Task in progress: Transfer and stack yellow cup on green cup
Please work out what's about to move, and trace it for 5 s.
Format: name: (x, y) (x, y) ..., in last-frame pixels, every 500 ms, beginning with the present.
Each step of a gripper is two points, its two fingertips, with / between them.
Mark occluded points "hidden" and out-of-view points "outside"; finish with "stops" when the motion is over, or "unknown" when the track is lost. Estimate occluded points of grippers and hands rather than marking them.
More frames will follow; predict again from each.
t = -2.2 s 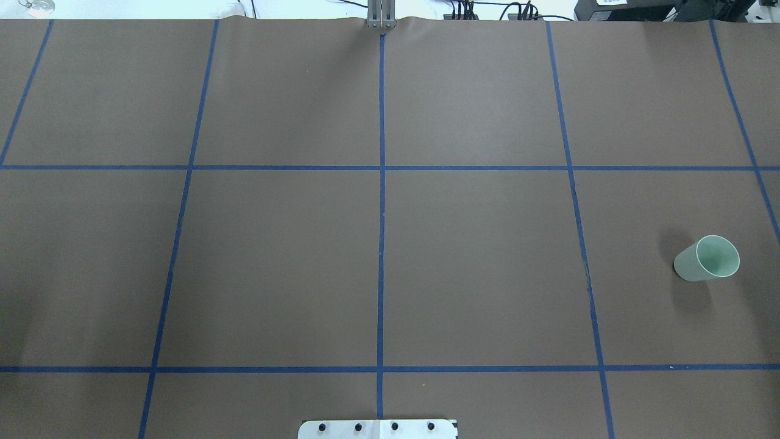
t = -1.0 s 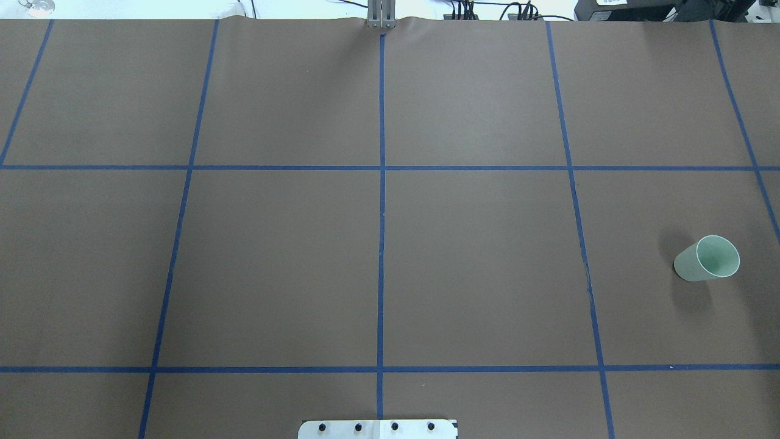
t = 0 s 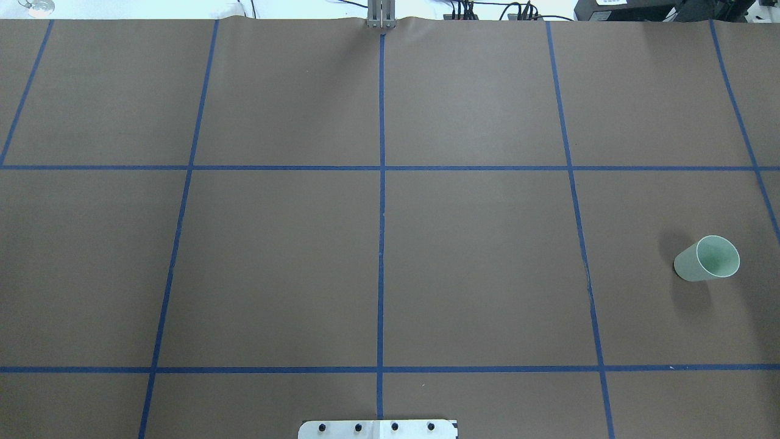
right gripper: outside outside outside outside outside outside outside outside (652, 46)/(691, 66) (575, 34)/(622, 60) (514, 60)/(570, 83)

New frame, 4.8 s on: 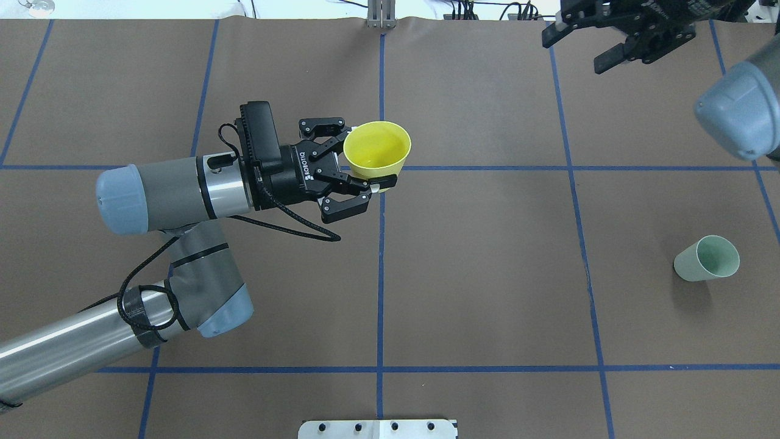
yellow cup: (377, 155) (371, 171) (369, 180) (369, 183) (369, 184) (369, 184) (380, 182) (409, 161) (480, 103) (562, 85) (650, 84)
left gripper: (384, 132)/(396, 180) (378, 148)/(390, 196) (375, 156)/(387, 204) (375, 158)/(387, 207) (375, 159)/(388, 209) (375, 159)/(388, 209) (367, 159)/(385, 215) (362, 154)/(383, 210) (354, 139)/(379, 190) (312, 133)/(334, 169) (253, 132)/(271, 147)
right gripper: (544, 40)/(596, 66) (449, 105)/(511, 120) (394, 146)/(460, 155) (378, 163)/(442, 169) (378, 171)/(435, 175) (385, 182)/(413, 184) (399, 183)/(410, 184) (428, 163)/(435, 165) (498, 107)/(505, 110) (581, 88)/(588, 91) (670, 84)/(676, 86)

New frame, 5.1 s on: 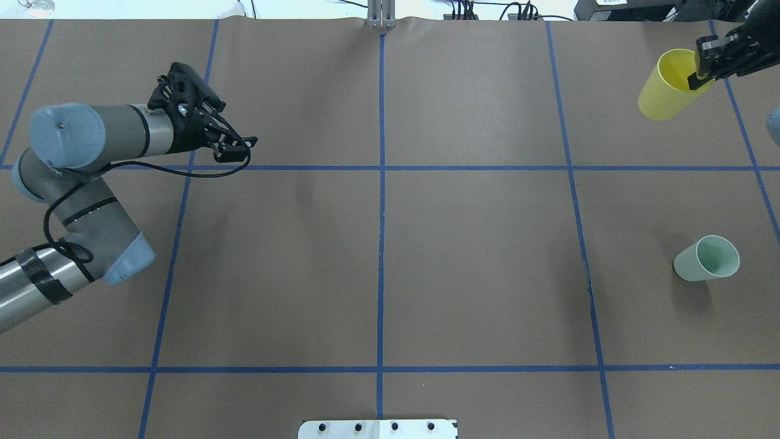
yellow cup: (672, 84) (728, 131) (754, 158) (761, 174) (765, 187) (775, 216) (752, 236) (745, 246) (740, 247) (729, 251) (717, 256)
left gripper: (239, 132)/(256, 141) (98, 109)/(117, 125) outside outside outside outside outside outside outside outside outside
right gripper: (691, 83)/(697, 85) (748, 128)/(754, 131) outside outside outside outside (756, 241)/(763, 244) (758, 245)/(765, 248) (753, 245)/(761, 248) (742, 245)/(755, 245) (741, 236)/(758, 235)

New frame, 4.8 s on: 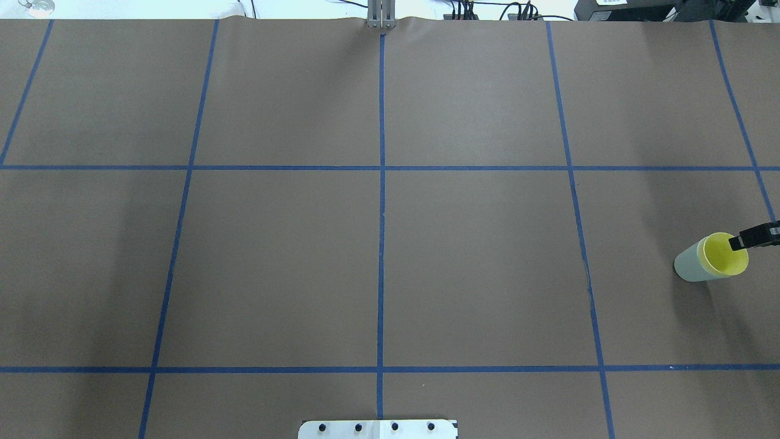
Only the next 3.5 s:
right gripper: (731, 244)/(750, 241) (763, 219)/(776, 219) outside outside outside outside outside outside

